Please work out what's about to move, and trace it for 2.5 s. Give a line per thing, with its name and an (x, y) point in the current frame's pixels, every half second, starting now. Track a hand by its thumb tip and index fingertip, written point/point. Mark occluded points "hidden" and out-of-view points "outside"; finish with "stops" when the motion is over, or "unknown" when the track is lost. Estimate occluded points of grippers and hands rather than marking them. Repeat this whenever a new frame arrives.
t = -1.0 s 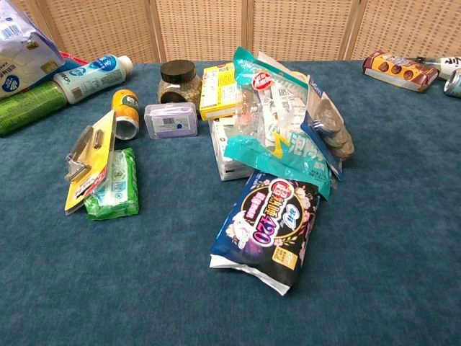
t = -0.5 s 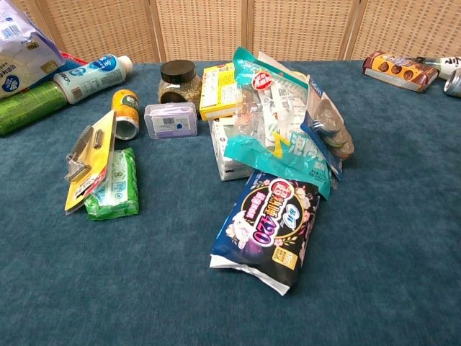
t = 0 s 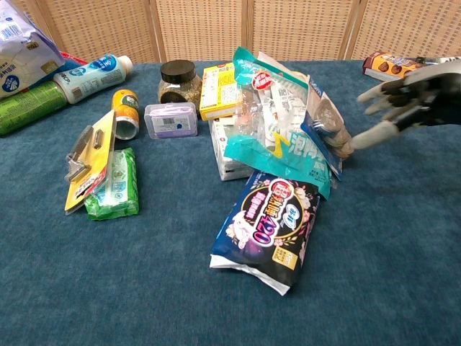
correction tape blister pack: (328, 128) (319, 112) (316, 110) (319, 113) (328, 99) (334, 74)
teal and clear snack bag: (277, 124) (277, 125) (274, 126) (277, 125) (287, 123) (297, 125)
right robot hand: (352, 144)/(358, 99) (278, 123)/(305, 84) (270, 133)/(311, 100) (275, 127)/(314, 103) (292, 95)/(324, 83) (308, 67)/(333, 56)

